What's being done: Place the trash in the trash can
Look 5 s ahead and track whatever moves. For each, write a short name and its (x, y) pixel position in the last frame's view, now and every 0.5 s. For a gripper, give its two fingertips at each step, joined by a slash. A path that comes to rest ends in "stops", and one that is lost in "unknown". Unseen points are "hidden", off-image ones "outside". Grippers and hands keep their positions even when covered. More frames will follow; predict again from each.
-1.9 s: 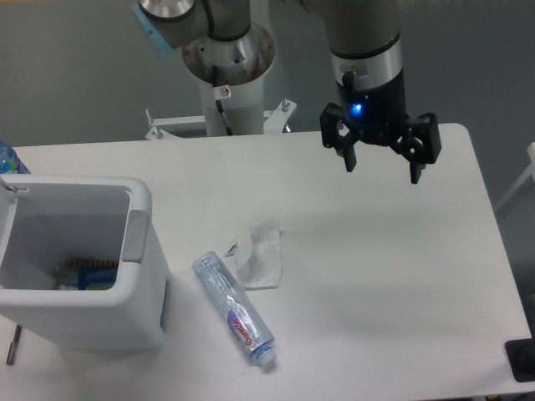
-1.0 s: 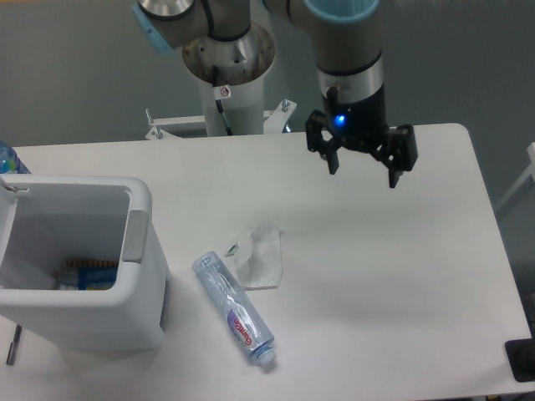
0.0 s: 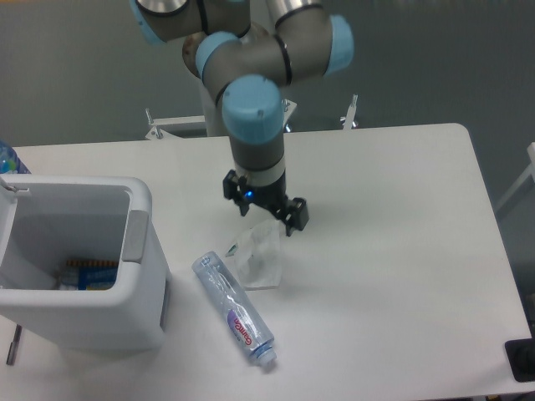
white plastic wrapper: (258, 256) (258, 256) (258, 256) (264, 257) (282, 254) (298, 251) (284, 261) (199, 252) (142, 261) (104, 272) (106, 272)
gripper: (289, 230)/(248, 211) (267, 250)/(227, 232) (266, 263)/(231, 247) (254, 256)/(249, 254) (260, 249)/(260, 249) (284, 234)/(284, 234) (282, 238)/(282, 238) (176, 220)/(176, 220) (37, 202)/(34, 201) (75, 202)/outside (230, 216)/(161, 212)

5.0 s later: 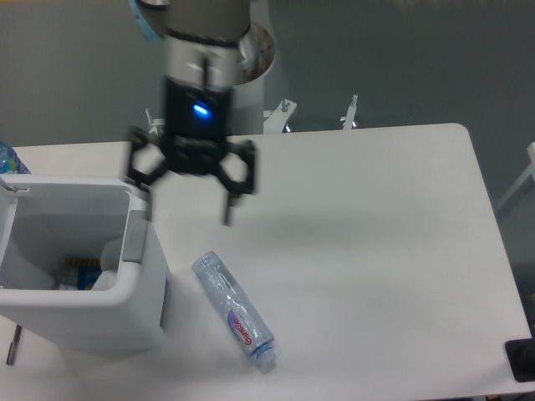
clear plastic bottle: (233, 307) (233, 307) (233, 307) (233, 307) (233, 307) (233, 307) (233, 307) (233, 306) (236, 307) (246, 311) (262, 317)
gripper: (230, 216)/(161, 212) (321, 280)/(265, 294) (336, 329)/(286, 347) (310, 350)/(263, 366) (299, 356)/(253, 371) (296, 359)/(251, 373) (288, 362)/(257, 372) (280, 362)/(259, 369) (276, 365)/(261, 370) (287, 365)/(274, 369) (292, 361)/(282, 364)

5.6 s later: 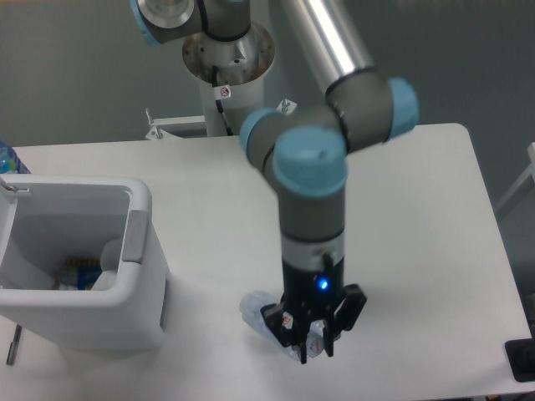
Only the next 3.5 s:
clear plastic bottle: (279, 325) (259, 310) (201, 243) (112, 221) (59, 214) (76, 255) (87, 277) (87, 277)
gripper: (321, 352)/(309, 355) (311, 309)/(296, 311) (251, 223)/(233, 222) (135, 184)/(114, 180) (61, 212)/(42, 206) (107, 231)/(35, 205) (200, 230)/(126, 214) (349, 214)/(282, 220)

